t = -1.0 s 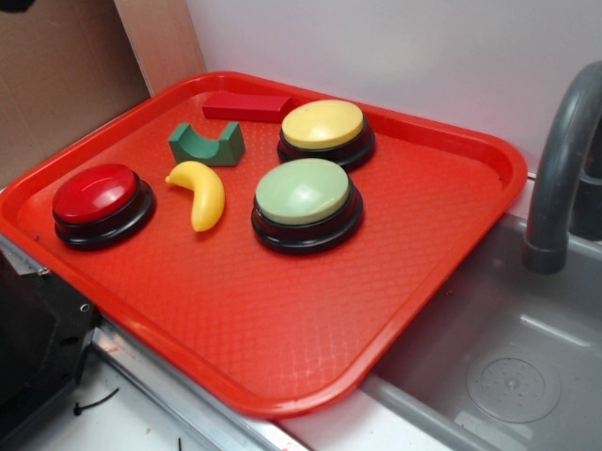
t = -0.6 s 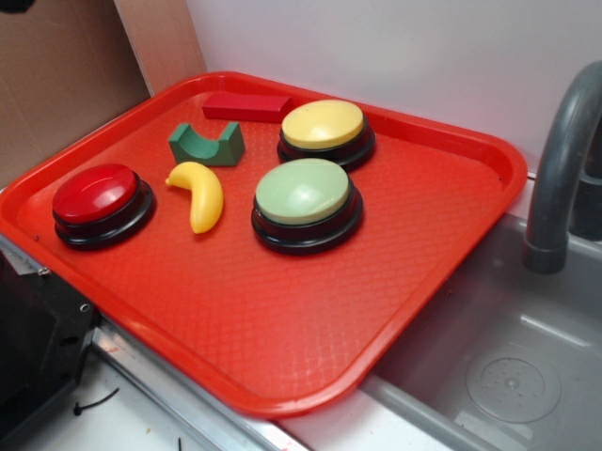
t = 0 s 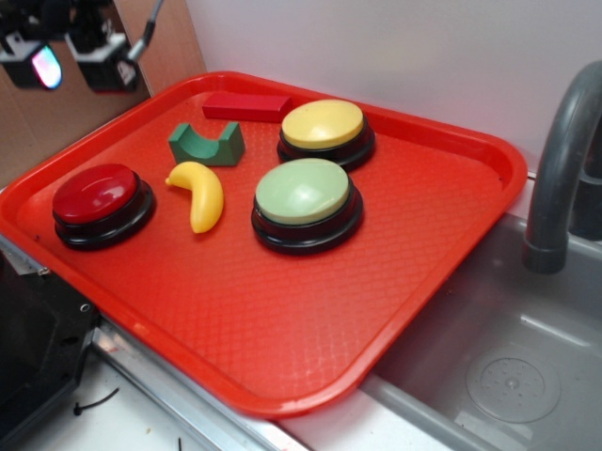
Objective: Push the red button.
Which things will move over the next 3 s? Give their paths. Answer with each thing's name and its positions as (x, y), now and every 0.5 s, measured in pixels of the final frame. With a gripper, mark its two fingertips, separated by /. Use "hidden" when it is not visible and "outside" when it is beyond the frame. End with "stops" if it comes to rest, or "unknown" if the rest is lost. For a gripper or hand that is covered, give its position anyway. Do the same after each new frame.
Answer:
robot's right gripper: (56, 79)/(120, 81) (92, 163)/(147, 172) (86, 170)/(141, 180) (73, 101)/(130, 110) (57, 81)/(116, 90) (47, 69)/(106, 76) (42, 59)/(102, 66)

